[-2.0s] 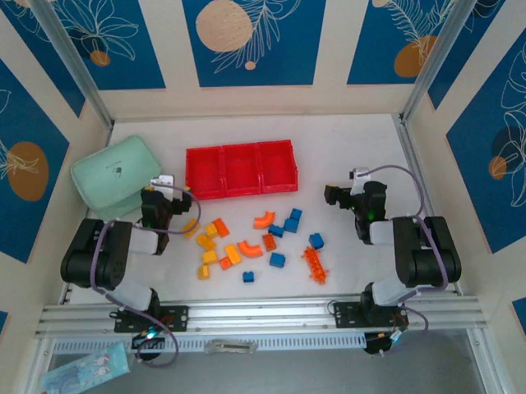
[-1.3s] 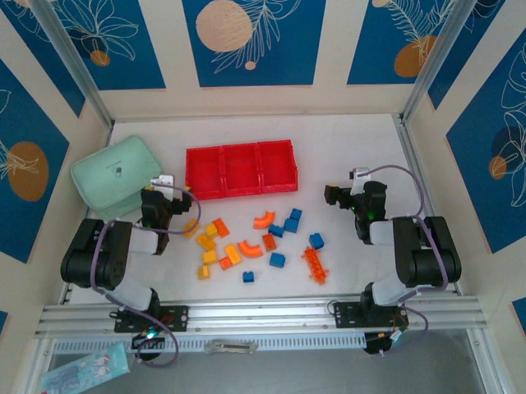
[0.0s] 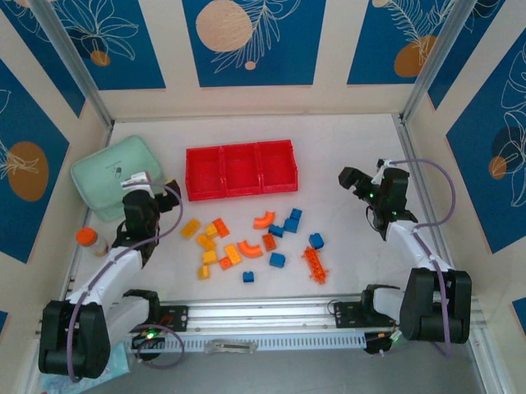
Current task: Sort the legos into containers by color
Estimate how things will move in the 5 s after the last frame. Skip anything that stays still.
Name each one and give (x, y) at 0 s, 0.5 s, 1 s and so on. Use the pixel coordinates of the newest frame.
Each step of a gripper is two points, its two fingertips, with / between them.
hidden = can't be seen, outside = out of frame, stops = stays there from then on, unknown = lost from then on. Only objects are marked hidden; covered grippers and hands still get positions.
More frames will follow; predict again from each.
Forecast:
blue lego brick: (296, 214) (296, 214) (296, 214) (296, 214) (296, 214) hidden hidden hidden hidden (209, 177) hidden
robot's left gripper: (140, 191)/(168, 182) (161, 204)/(186, 193) (207, 214)/(234, 211) (265, 204)/(292, 210) (286, 206)/(306, 214) (291, 212)/(306, 218) (293, 214)/(301, 218) (280, 192)/(288, 194) (216, 181)/(225, 181) (200, 177)/(210, 175) (201, 176)/(216, 174)
robot's right gripper: (346, 172)/(368, 184) (316, 186)/(340, 195) (312, 213)/(338, 223) (328, 210)/(351, 225) (333, 209)/(355, 226) (335, 209)/(357, 225) (334, 211)/(356, 228) (314, 210)/(338, 220) (273, 212)/(298, 214) (261, 200)/(286, 201) (273, 192)/(299, 194)

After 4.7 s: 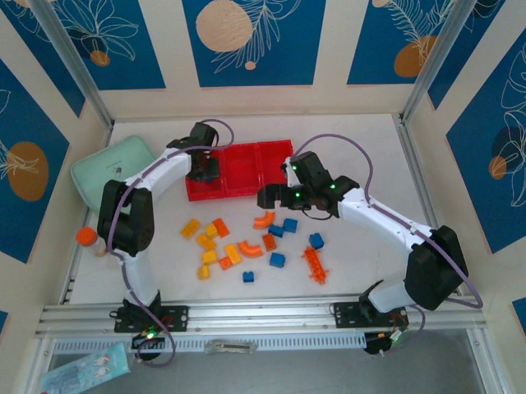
blue lego brick: (290, 225) (290, 225) (290, 225) (290, 225) (290, 225) (290, 225) (290, 225) hidden hidden (204, 171) (203, 179)
robot's left gripper: (200, 175)/(213, 173) (206, 180)/(221, 178) (243, 204)/(260, 204) (272, 211)/(290, 213) (283, 221)/(301, 225) (286, 224)/(297, 227) (287, 219)/(298, 222) (259, 188)/(271, 189) (210, 171)/(222, 170) (194, 170)/(206, 168) (191, 162)/(207, 160)
robot's right gripper: (262, 200)/(287, 200) (283, 193)/(308, 197) (301, 211)/(327, 217) (319, 218)/(342, 230) (324, 216)/(346, 230) (323, 215)/(345, 229) (319, 215)/(341, 229) (296, 211)/(319, 219) (268, 207)/(293, 212) (266, 201)/(290, 205) (270, 196)/(295, 201)

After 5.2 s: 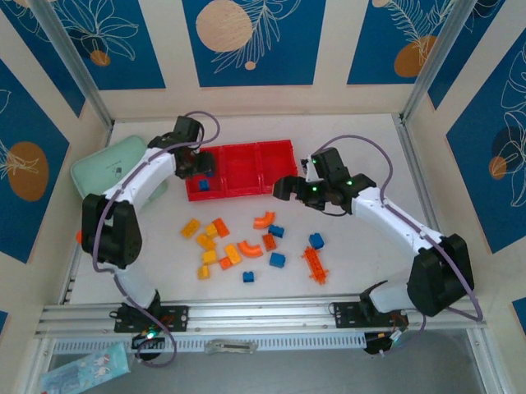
blue lego brick: (276, 231) (276, 231) (276, 231) hidden hidden hidden hidden hidden hidden (197, 170) (197, 170)
robot's left gripper: (195, 171)/(211, 168) (237, 211)/(255, 211) (264, 225)/(285, 229) (265, 230)/(285, 236) (269, 230)/(283, 234) (269, 223)/(282, 227) (221, 186)/(234, 187) (194, 169)/(207, 168) (192, 156)/(208, 155) (197, 168)/(215, 166) (244, 222)/(262, 224)
robot's right gripper: (277, 193)/(301, 199) (299, 213)/(324, 222) (312, 222)/(335, 233) (314, 220)/(336, 232) (313, 219)/(336, 231) (307, 221)/(329, 231) (280, 217)/(303, 221) (265, 209)/(289, 213) (267, 205)/(291, 208) (281, 202)/(306, 208) (309, 225)/(334, 235)

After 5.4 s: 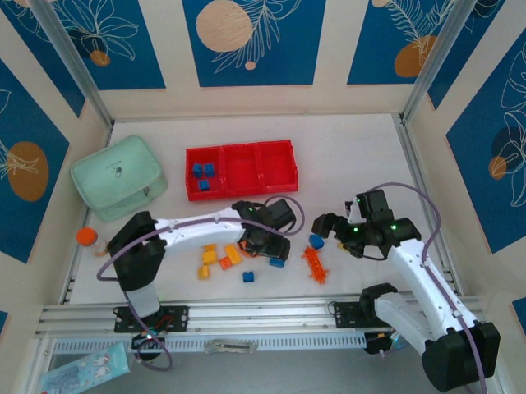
blue lego brick: (277, 260) hidden hidden hidden hidden (204, 169) hidden hidden hidden hidden (202, 178)
robot's left gripper: (261, 250)/(281, 255) (269, 259)/(287, 264) (271, 260)/(283, 263) (244, 223)/(256, 224) (200, 181)/(212, 180) (199, 165)/(213, 163) (198, 165)/(216, 162) (232, 191)/(252, 190) (287, 230)/(309, 231) (301, 238)/(325, 238) (305, 237)/(327, 238)
robot's right gripper: (315, 231)/(339, 244) (315, 230)/(338, 244) (314, 229)/(337, 242) (291, 228)/(314, 235) (261, 216)/(286, 219) (260, 210)/(286, 213) (271, 203)/(296, 209) (303, 211)/(328, 221) (331, 212)/(353, 229) (337, 212)/(358, 230) (341, 213)/(361, 233)

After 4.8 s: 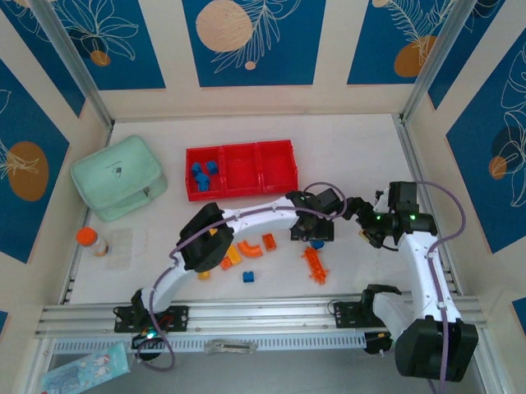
blue lego brick: (316, 240) (317, 241) (317, 243) (307, 235) (267, 202) (234, 179) (214, 170) (212, 173) (214, 179) hidden (214, 179)
robot's left gripper: (304, 238)/(326, 238) (307, 238)/(325, 239) (311, 238)/(321, 238) (311, 235)/(320, 235) (278, 201)/(288, 200) (208, 166)/(217, 163) (199, 165)/(208, 162) (198, 161)/(215, 155) (199, 183)/(219, 178) (227, 249)/(249, 249) (235, 272)/(259, 274)
robot's right gripper: (340, 213)/(360, 232) (341, 214)/(361, 234) (341, 215)/(362, 235) (340, 214)/(360, 233) (318, 208)/(341, 221) (284, 212)/(309, 219) (272, 207)/(298, 214) (273, 206)/(299, 210) (270, 220)/(298, 220) (281, 242)/(308, 241) (289, 239)/(315, 242)

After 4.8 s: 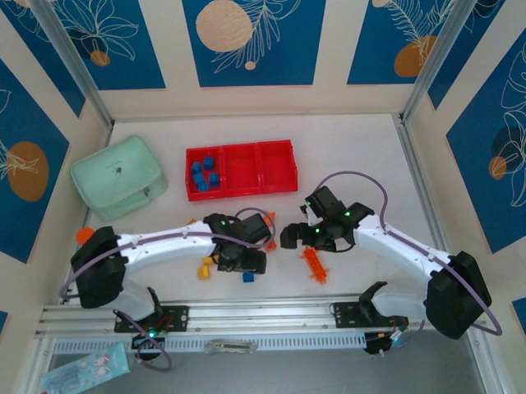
blue lego brick: (248, 277) hidden hidden hidden hidden (210, 170) (207, 174) stops
dark orange lego brick: (269, 241) (269, 241) (269, 241) (269, 241) (269, 241) (269, 241) (269, 241) (269, 241) (269, 240) (270, 239) (265, 230)
robot's left gripper: (234, 267)/(257, 269) (241, 274)/(259, 276) (243, 275)/(252, 276) (218, 226)/(227, 226) (195, 176)/(203, 175) (199, 161)/(212, 159) (188, 158)/(206, 155) (184, 206)/(211, 200) (198, 223)/(223, 216) (200, 224)/(225, 216) (195, 211)/(221, 203)
robot's right gripper: (286, 244)/(313, 245) (291, 239)/(317, 243) (290, 238)/(315, 243) (277, 231)/(302, 233) (265, 221)/(291, 222) (261, 215)/(288, 216) (254, 213)/(281, 212) (259, 227)/(286, 222) (263, 237)/(282, 233) (267, 240)/(276, 237) (257, 213)/(264, 211)

